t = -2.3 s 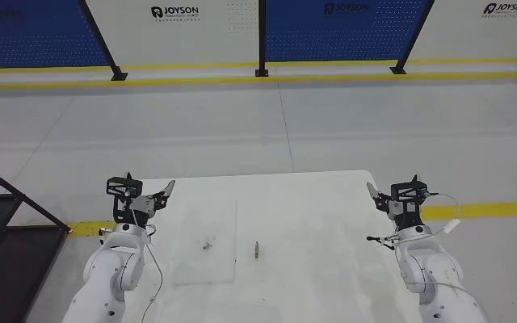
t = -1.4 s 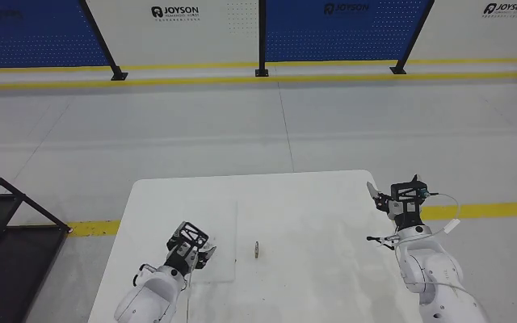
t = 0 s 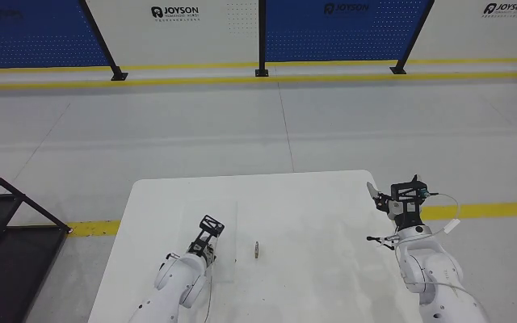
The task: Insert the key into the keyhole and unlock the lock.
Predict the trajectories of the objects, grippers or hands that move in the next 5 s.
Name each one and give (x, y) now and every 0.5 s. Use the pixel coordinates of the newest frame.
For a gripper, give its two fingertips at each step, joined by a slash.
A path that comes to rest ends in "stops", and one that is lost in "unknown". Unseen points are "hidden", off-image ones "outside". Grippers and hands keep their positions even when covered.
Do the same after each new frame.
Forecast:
small silver key: hidden hidden (208, 223) (201, 220) (201, 220) (201, 220) (201, 220) (201, 220) (222, 223) (235, 226) (235, 222)
brass padlock: (257, 250) (257, 250) (257, 250) (257, 250) (257, 250) (257, 250) (260, 241) (263, 233) (277, 231) stops
robot's left gripper: (201, 242)/(208, 246) (202, 242)/(203, 242) (214, 230)/(215, 230) (199, 220)/(200, 220) (199, 220)/(200, 220) (199, 220)/(200, 220) (199, 220)/(200, 220) (200, 219)/(200, 220) (218, 226)/(218, 226) (231, 225)/(231, 225) (232, 223)/(232, 223)
robot's right gripper: (361, 179)/(412, 171) (361, 179)/(412, 171) (361, 179)/(412, 171) (296, 238)/(336, 211) (246, 273)/(278, 240) (243, 256)/(266, 237) (249, 245)/(254, 241) (256, 227)/(257, 227) (274, 227)/(274, 226) stops

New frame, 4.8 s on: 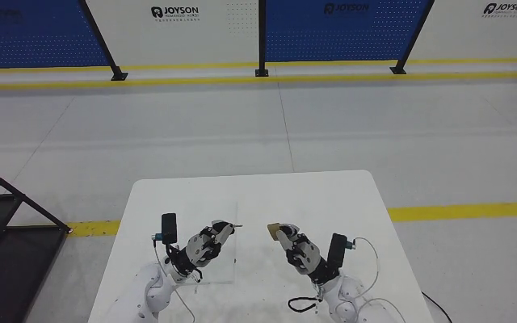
small silver key: (235, 226) (238, 220) (249, 220) (254, 220) (257, 219) (258, 218) stops
brass padlock: (279, 232) (278, 225) (277, 217) (277, 217) (277, 217) (277, 217) (277, 217) (276, 216) (276, 216) (273, 214) (271, 214)
robot's left gripper: (231, 225)/(231, 225) (235, 219)/(235, 219) (244, 219)/(244, 219) (249, 219)/(250, 219) (251, 219)/(251, 219) (253, 218)/(253, 218) (255, 217)/(255, 218) (259, 219)/(259, 219) (254, 209)/(256, 232) (253, 214)/(254, 225) (254, 215)/(254, 220)
robot's right gripper: (275, 226)/(276, 225) (275, 218)/(275, 217) (274, 210)/(274, 210) (274, 210)/(274, 210) (274, 210)/(274, 210) (274, 210)/(274, 210) (274, 210)/(274, 210) (269, 211)/(269, 210) (272, 209)/(272, 209) (269, 206)/(269, 206) (268, 207)/(268, 206)

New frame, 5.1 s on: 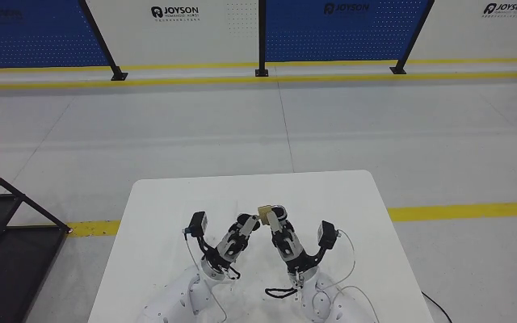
robot's left gripper: (254, 217)/(254, 218) (256, 219)/(256, 220) (257, 223)/(257, 224) (255, 225)/(255, 226) (258, 226)/(258, 227) (256, 217)/(260, 227) (256, 224)/(256, 232) (258, 225)/(259, 231) (256, 228)/(256, 228) stops

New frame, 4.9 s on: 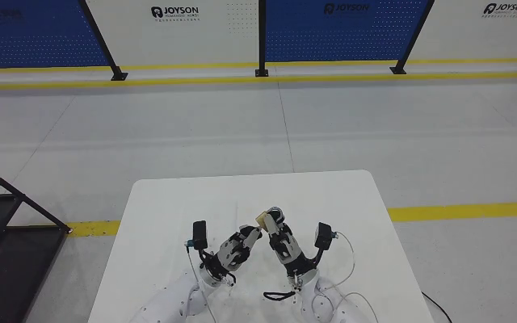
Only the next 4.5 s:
small silver key: (262, 226) (262, 225) (262, 225) (262, 225) (261, 225) (262, 223) (251, 227) (222, 245) hidden (220, 251)
brass padlock: (269, 218) (269, 218) (269, 218) (269, 218) (269, 218) (271, 216) (260, 219) (223, 237) (221, 241) (221, 241)
robot's left gripper: (257, 230)/(257, 230) (258, 230)/(258, 230) (258, 228)/(258, 228) (259, 228)/(259, 228) (259, 229)/(259, 229) (255, 226)/(259, 230) (215, 214)/(239, 253) (141, 217)/(167, 243) stops
robot's right gripper: (264, 210)/(265, 209) (264, 210)/(264, 209) (264, 211)/(264, 210) (264, 212)/(264, 211) (264, 211)/(264, 211) (265, 210)/(265, 210) (257, 206)/(257, 206) (212, 241)/(213, 241) (205, 246)/(211, 242) (200, 246)/(238, 217)

